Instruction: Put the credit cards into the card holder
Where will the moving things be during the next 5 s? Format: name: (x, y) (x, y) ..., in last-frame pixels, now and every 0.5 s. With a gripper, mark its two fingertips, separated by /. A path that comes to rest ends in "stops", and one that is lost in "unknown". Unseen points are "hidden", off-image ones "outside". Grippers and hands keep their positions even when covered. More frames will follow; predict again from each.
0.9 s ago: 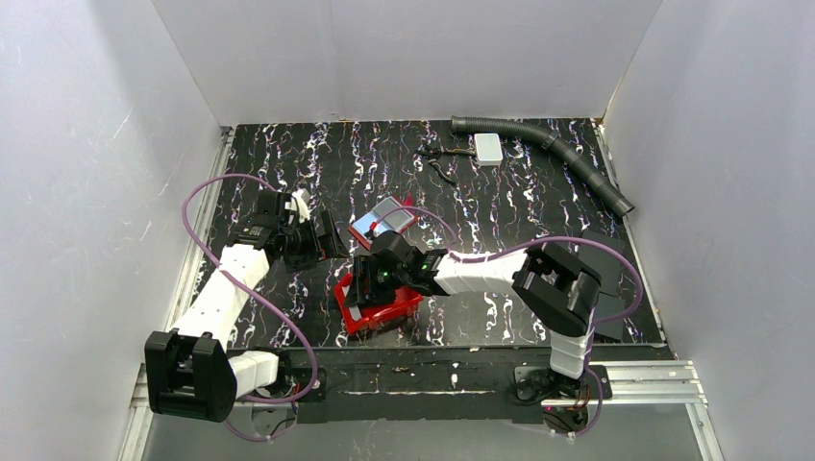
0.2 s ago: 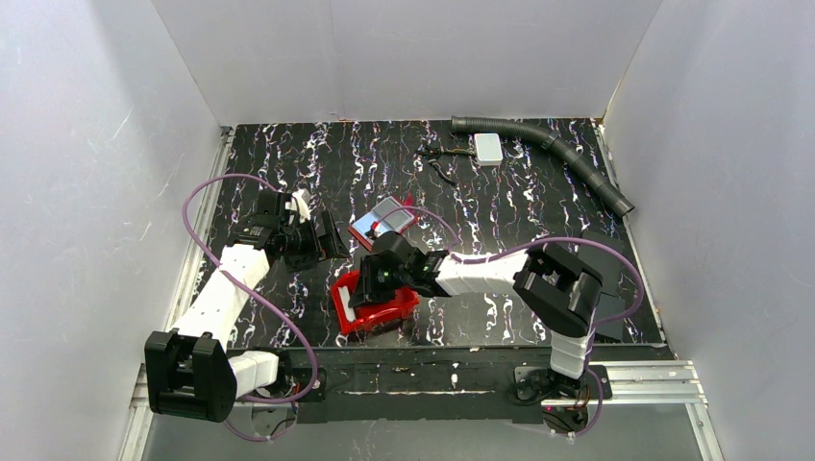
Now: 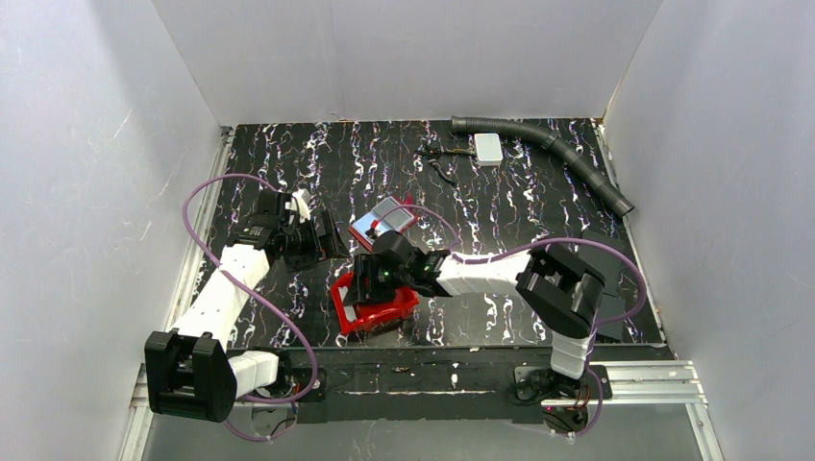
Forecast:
robot's left gripper: (319, 263)/(349, 254) (319, 262)/(349, 254) (320, 262)/(349, 254) (320, 262)/(349, 253) (319, 281)/(346, 265) (353, 278)/(374, 259) (384, 257)/(406, 239) (318, 250)/(346, 231) (328, 314)/(350, 288) (347, 298)/(365, 273) (351, 291)/(369, 266)
robot's right gripper: (343, 301)/(360, 302) (341, 304)/(360, 305) (345, 303)/(351, 304) (348, 304)/(351, 304) (357, 299)/(360, 299) (365, 299)/(368, 298) (382, 293)/(385, 292) (383, 294)/(385, 293) (367, 300)/(369, 300) (363, 296)/(366, 295) (354, 296)/(368, 294)

